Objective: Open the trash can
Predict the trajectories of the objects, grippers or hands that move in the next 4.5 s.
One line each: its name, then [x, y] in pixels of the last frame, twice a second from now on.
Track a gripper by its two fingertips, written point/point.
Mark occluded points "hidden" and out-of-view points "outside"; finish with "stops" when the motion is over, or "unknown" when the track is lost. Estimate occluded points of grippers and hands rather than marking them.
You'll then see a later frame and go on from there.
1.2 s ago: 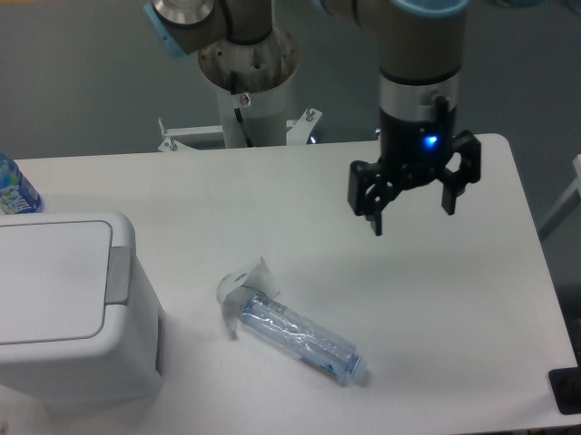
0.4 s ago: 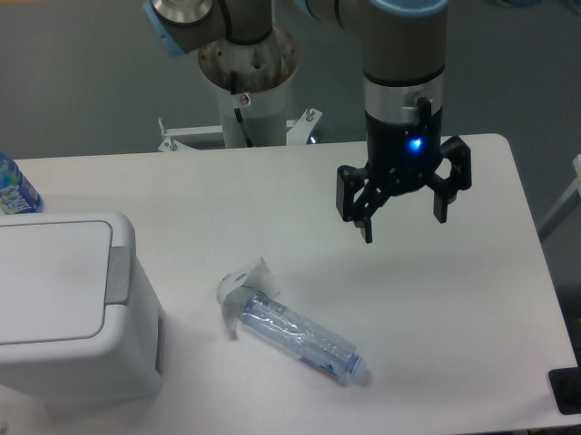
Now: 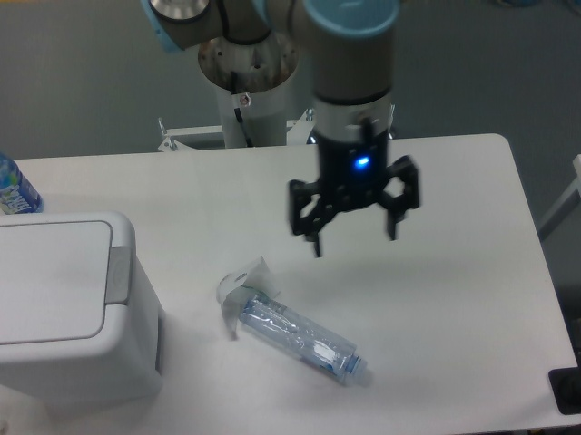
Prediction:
gripper: [399, 235]/[330, 251] [296, 255]/[227, 270] [215, 263]/[141, 269] [198, 267]/[124, 271] [198, 269]/[125, 274] [200, 270]/[127, 275] [200, 271]/[128, 276] [200, 273]/[129, 278] [247, 273]/[169, 283] [424, 225]/[353, 251]

